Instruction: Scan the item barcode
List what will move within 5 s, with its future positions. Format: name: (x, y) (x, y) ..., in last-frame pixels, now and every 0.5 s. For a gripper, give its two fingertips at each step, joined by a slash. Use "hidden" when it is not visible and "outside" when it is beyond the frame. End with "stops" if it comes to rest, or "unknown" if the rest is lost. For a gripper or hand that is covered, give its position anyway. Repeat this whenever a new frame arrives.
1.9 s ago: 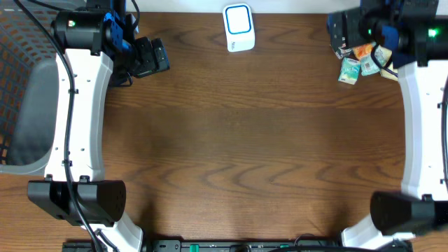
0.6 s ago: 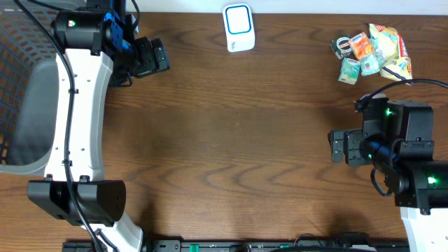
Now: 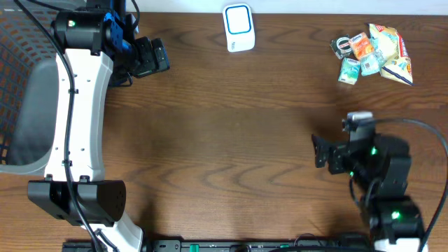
left gripper: (109, 74)/(162, 62) (109, 74)/(162, 62) (109, 74)/(162, 62) (109, 74)/(162, 62) (109, 74)/(162, 62) (109, 74)/(162, 62) (109, 74)/(162, 62) (118, 74)/(172, 65) (128, 76)/(183, 70) (120, 92)/(176, 86) (116, 136)/(166, 129)
right gripper: (312, 135)/(361, 129) (308, 142)/(351, 132) (311, 143)/(353, 135) (317, 143)/(359, 139) (321, 143)/(364, 141) stops

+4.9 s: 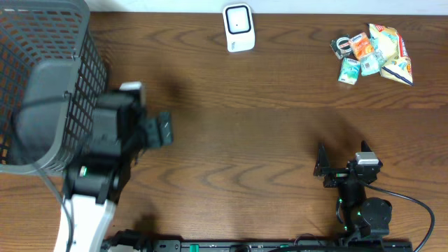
left gripper: (118, 133)/(168, 126) (110, 149)/(158, 143) (110, 154)/(154, 149) (113, 145)/(155, 143) (116, 141)/(156, 143) stops

